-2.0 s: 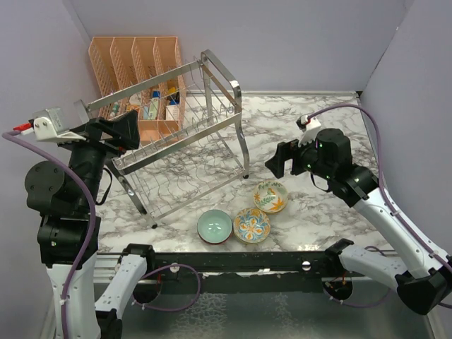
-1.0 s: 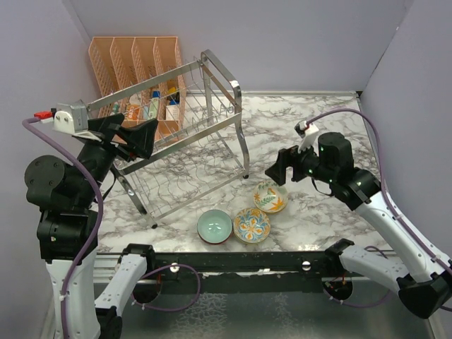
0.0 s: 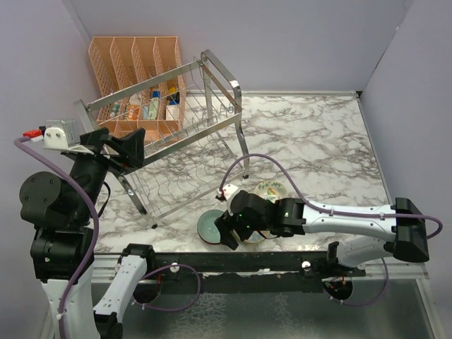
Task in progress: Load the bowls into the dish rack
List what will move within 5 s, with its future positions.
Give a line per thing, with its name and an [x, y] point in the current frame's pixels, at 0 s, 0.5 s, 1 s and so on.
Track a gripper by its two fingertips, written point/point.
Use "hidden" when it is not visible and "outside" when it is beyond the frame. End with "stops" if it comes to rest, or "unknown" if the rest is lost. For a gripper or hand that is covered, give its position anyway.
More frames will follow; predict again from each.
pale teal bowl: [215, 225] hidden hidden hidden hidden hidden [210, 222] [198, 230] [186, 230] [178, 222] [163, 198]
robot's left gripper: [109, 125]/[142, 125] [108, 129]/[141, 129] [108, 132]/[141, 132] [107, 133]/[140, 132] [107, 134]/[141, 134] [106, 135]/[140, 134] [106, 135]/[139, 134] [101, 131]/[135, 130] [96, 123]/[132, 124] [96, 119]/[132, 120] [95, 116]/[132, 118]
robot's right gripper: [222, 239]/[235, 224] [200, 242]/[211, 229] [198, 243]/[207, 232] [200, 242]/[205, 235] [202, 238]/[203, 237] [202, 236]/[203, 235] [201, 233]/[202, 232] [191, 244]/[191, 243] [182, 235]/[182, 235] [176, 220]/[176, 220] [162, 197]/[162, 197]

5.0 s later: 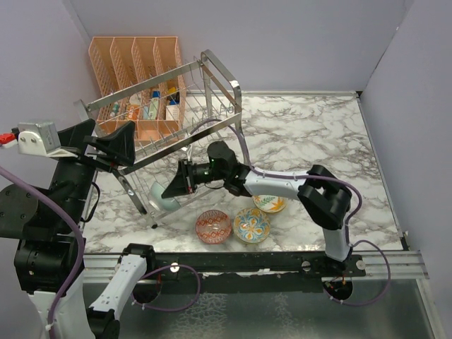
pale teal bowl: [163, 198] [156, 184] [143, 173] stops
robot's left gripper: [95, 116]/[132, 118] [97, 116]/[133, 119] [97, 117]/[134, 120] [98, 121]/[135, 124] [97, 122]/[135, 126] [99, 123]/[136, 127] [99, 123]/[136, 125] [99, 124]/[135, 125] [101, 128]/[136, 128] [103, 131]/[138, 131] [104, 133]/[138, 133]
robot's right gripper: [163, 197]/[163, 197] [153, 183]/[153, 183] [139, 168]/[139, 168] [137, 165]/[137, 165] [139, 163]/[140, 163] [140, 164]/[142, 164] [149, 166]/[150, 166] [166, 194]/[167, 194] [181, 237]/[184, 233] [188, 242]/[196, 234] [203, 240]/[210, 233]

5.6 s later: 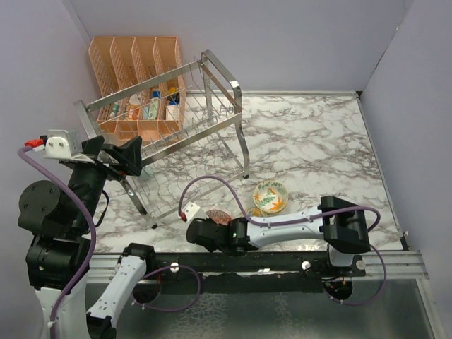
blue zigzag bowl with red interior: [215, 226] [202, 238] [190, 242] [185, 229] [172, 205] [161, 185] [155, 169] [148, 153] [150, 153] stops
robot's left gripper: [105, 134]/[139, 134] [103, 133]/[137, 133] [98, 130]/[134, 131] [97, 128]/[133, 129] [93, 127]/[130, 128] [94, 124]/[131, 125] stops
robot's right gripper: [204, 236]/[204, 236] [193, 252]/[193, 252] [184, 250]/[184, 249] [179, 232]/[179, 231] [167, 206]/[167, 206] [157, 182]/[157, 182] [150, 160]/[150, 160] [146, 151]/[146, 151] [148, 149]/[148, 149] stops

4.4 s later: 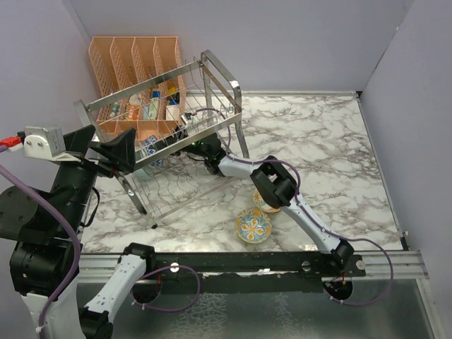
blue zigzag bowl with red interior: [151, 152] [151, 153] [153, 157] [153, 158] [155, 158] [155, 157] [153, 161] [152, 161] [149, 163] stops
robot's right gripper: [150, 148]/[150, 148] [149, 149]/[149, 149] [151, 151]/[151, 151] [151, 152]/[151, 152] [152, 151]/[152, 151] [152, 150]/[152, 151] [149, 155]/[149, 155] [149, 155]/[150, 155] [149, 153]/[150, 157] [155, 161]/[156, 164] [176, 223]/[177, 223]

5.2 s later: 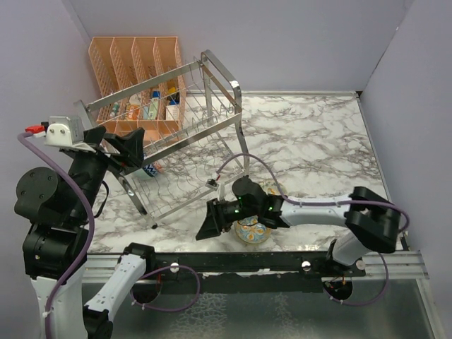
orange and blue floral bowl: [253, 225] hidden hidden hidden hidden hidden [239, 227] [212, 235] [194, 225] [176, 215] [163, 195]
robot's left gripper: [107, 124]/[142, 125] [114, 127]/[148, 128] [116, 128]/[149, 129] [116, 128]/[149, 129] [116, 128]/[149, 130] [116, 129]/[149, 130] [113, 126]/[147, 128] [110, 123]/[145, 124] [106, 121]/[142, 123] [105, 120]/[141, 122] [104, 118]/[140, 121]
robot's right gripper: [197, 237]/[200, 234] [233, 232]/[241, 227] [238, 238]/[248, 231] [235, 236]/[244, 230] [239, 235]/[241, 233] [241, 231]/[241, 231] [237, 231]/[237, 231] [204, 245]/[204, 245] [186, 232]/[186, 232] [177, 220]/[177, 220] [165, 184]/[165, 184]

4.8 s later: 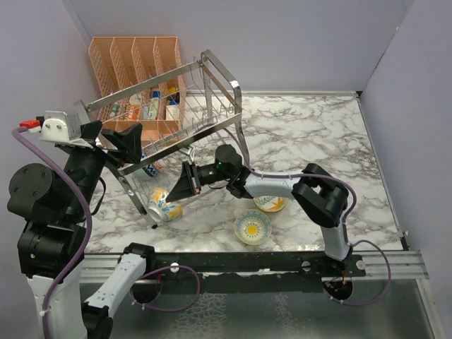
orange and blue floral bowl: [164, 206] [161, 182] [159, 162] [158, 152] [157, 141] [159, 144] [161, 146] [163, 150] [164, 152] [163, 154] [161, 156]
robot's right gripper: [167, 201]/[167, 201] [164, 172]/[164, 172] [162, 157]/[162, 157] [161, 143]/[161, 143] [164, 139]/[164, 139] [167, 139]/[167, 139] [168, 142]/[168, 142] [170, 144]/[170, 144] [170, 148]/[170, 148] [169, 149]/[169, 149] [166, 150]/[168, 150]

